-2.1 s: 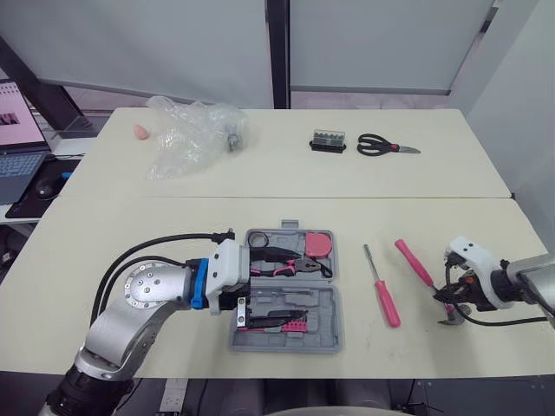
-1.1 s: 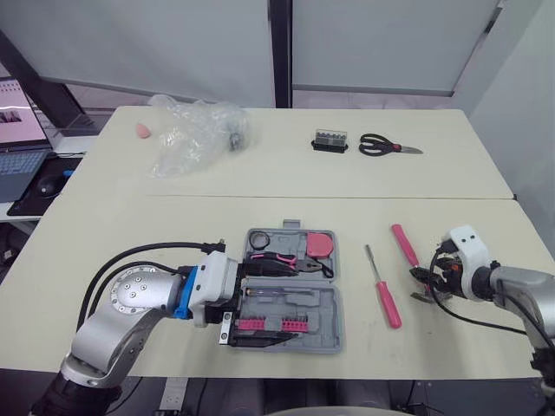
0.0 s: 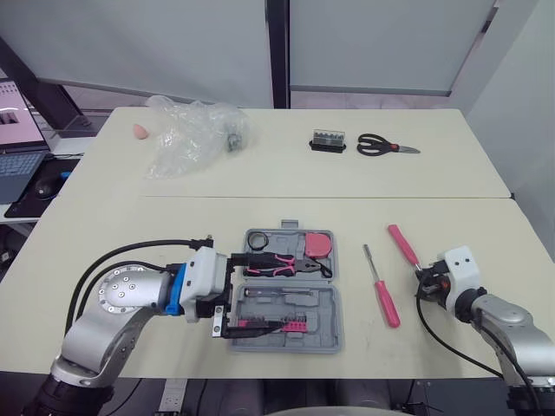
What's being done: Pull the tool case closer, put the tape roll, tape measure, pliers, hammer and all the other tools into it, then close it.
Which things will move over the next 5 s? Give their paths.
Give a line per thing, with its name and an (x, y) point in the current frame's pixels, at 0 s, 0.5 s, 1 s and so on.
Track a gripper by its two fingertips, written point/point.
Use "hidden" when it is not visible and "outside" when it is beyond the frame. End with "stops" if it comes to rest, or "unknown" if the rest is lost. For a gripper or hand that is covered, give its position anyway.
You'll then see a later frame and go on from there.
pink-handled hammer: (411, 262) (368, 270) (323, 288) (291, 306) (283, 307) stops
left gripper: (287, 263)/(288, 323) (231, 275)/(237, 327) (198, 287)/(206, 335) (199, 292)/(205, 342) (201, 290)/(206, 339) (199, 288)/(205, 337) (199, 289)/(205, 338) (199, 289)/(206, 337) (194, 283)/(204, 328) (162, 282)/(178, 320) (137, 297)/(156, 330)
right gripper: (420, 270)/(415, 273) (382, 271)/(379, 276) (341, 285)/(340, 291) (308, 302)/(307, 308) (297, 302)/(297, 308) (295, 305)/(295, 311) (288, 300)/(288, 304) (291, 302)/(291, 306) (294, 285)/(294, 289) (377, 263)/(374, 277) (452, 274)/(448, 305)

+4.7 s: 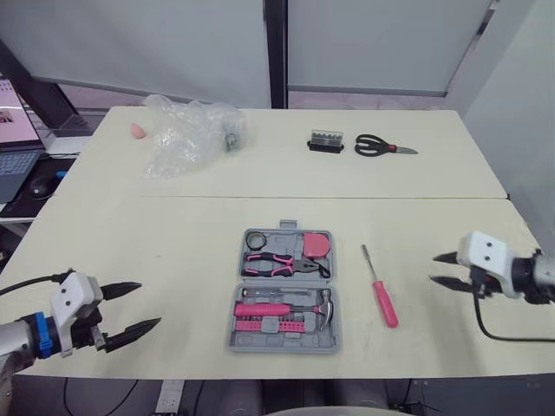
pink-handled screwdriver: (382, 289) (382, 289) (382, 289) (382, 289) (382, 289) (382, 289) (381, 289) (398, 294) (411, 293) (388, 282) (384, 282)
left gripper: (142, 284)/(161, 318) (134, 305)/(153, 338) (152, 290)/(168, 327) (210, 289)/(220, 335) (249, 283)/(257, 334) (265, 279)/(272, 330) (266, 277)/(274, 327) (264, 271)/(273, 320) (268, 265)/(277, 314) (277, 267)/(284, 319) (281, 263)/(285, 318)
right gripper: (433, 258)/(429, 277) (465, 284)/(460, 324) (446, 278)/(439, 316) (376, 256)/(400, 290) (370, 281)/(407, 291) (370, 289)/(404, 291) (369, 290)/(391, 290) (390, 294)/(398, 299) (403, 286)/(402, 295) (385, 272)/(378, 276) (379, 267)/(370, 270)

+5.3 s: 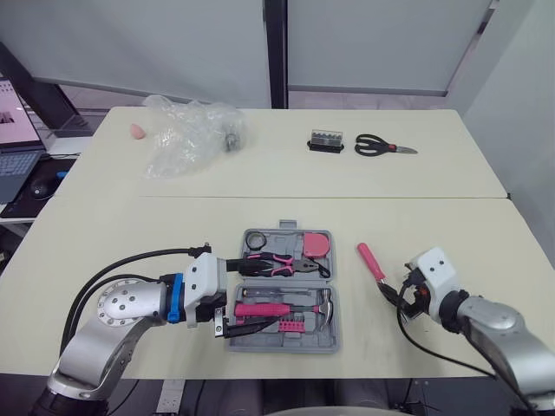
pink-handled screwdriver: (382, 280) (382, 280) (382, 280) (358, 297) (330, 315) (297, 333) (288, 335) (282, 338) stops
left gripper: (274, 266)/(283, 317) (275, 262)/(280, 317) (274, 265)/(280, 319) (232, 284)/(237, 336) (197, 303)/(201, 353) (192, 314)/(194, 366) (195, 313)/(196, 366) (198, 312)/(199, 365) (200, 310)/(203, 363) (202, 311)/(205, 363) (195, 288)/(203, 324)
right gripper: (405, 264)/(377, 283) (396, 267)/(368, 278) (382, 271)/(372, 276) (355, 289)/(350, 299) (325, 308)/(325, 323) (291, 327)/(290, 341) (282, 328)/(282, 342) (277, 329)/(277, 344) (265, 321)/(268, 339) (269, 335)/(270, 343) (306, 300)/(306, 304)

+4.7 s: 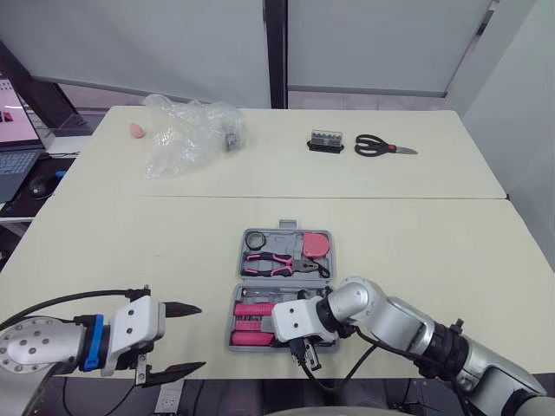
pink-handled hammer: (284, 309) (284, 309) (284, 309) (284, 308) (285, 316) (286, 325) (285, 328) stops
pink-handled screwdriver: (282, 340) (282, 340) (282, 340) (282, 338) (285, 347) (285, 358) (284, 362) stops
grey tool case: (287, 290) (287, 290) (287, 290) (286, 290) (287, 297) (287, 305) (287, 309) stops
black tape roll: (257, 240) (257, 240) (257, 240) (257, 239) (255, 246) (255, 252) stops
pink tape measure: (317, 244) (317, 244) (317, 244) (317, 244) (316, 249) (317, 255) stops
pink and black pliers: (282, 265) (282, 265) (282, 265) (282, 264) (281, 270) (281, 278) stops
pink bit holder: (271, 324) (271, 324) (271, 324) (270, 324) (272, 333) (272, 342) (271, 345) stops
clear tester screwdriver: (277, 293) (277, 293) (277, 293) (277, 292) (277, 300) (277, 308) stops
left gripper: (202, 311)/(206, 362) (190, 272)/(201, 299) (221, 285)/(221, 288) (238, 280)/(238, 282) (245, 287)/(245, 289) (245, 294)/(245, 297) (245, 297)/(245, 299) (244, 298)/(244, 300) (241, 303)/(241, 306) (242, 326)/(242, 329) (270, 338)/(270, 341)
right gripper: (271, 341)/(271, 345) (330, 272)/(330, 276) (341, 282)/(341, 284) (331, 281)/(331, 284) (328, 286)/(328, 289) (329, 294)/(329, 296) (330, 297)/(330, 300) (331, 299)/(331, 301) (342, 300)/(342, 302) (375, 300)/(375, 302) (371, 297)/(371, 300)

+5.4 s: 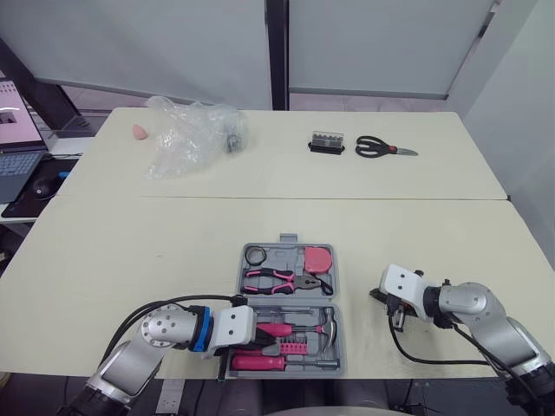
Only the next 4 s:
grey tool case: (287, 310) (287, 310) (287, 310) (287, 310) (287, 310) (283, 310) (277, 312) (280, 327) (283, 338)
black tape roll: (256, 255) (256, 255) (256, 255) (256, 255) (256, 255) (247, 255) (233, 261) hidden hidden
pink and black pliers: (281, 282) (281, 282) (281, 282) (281, 282) (281, 282) (276, 282) (268, 285) (267, 307) hidden
left gripper: (276, 340)/(276, 342) (276, 343)/(276, 346) (274, 345)/(274, 348) (275, 346)/(275, 349) (276, 348)/(276, 351) (275, 350)/(275, 353) (270, 351)/(270, 354) (222, 344)/(222, 347) (165, 317)/(165, 319)
right gripper: (369, 292)/(369, 295) (370, 287)/(370, 290) (366, 274)/(363, 279) (344, 264)/(341, 264) (324, 263)/(319, 260) (309, 256)/(300, 260) (305, 243)/(295, 270) (318, 270)/(325, 313) (378, 275)/(393, 321)

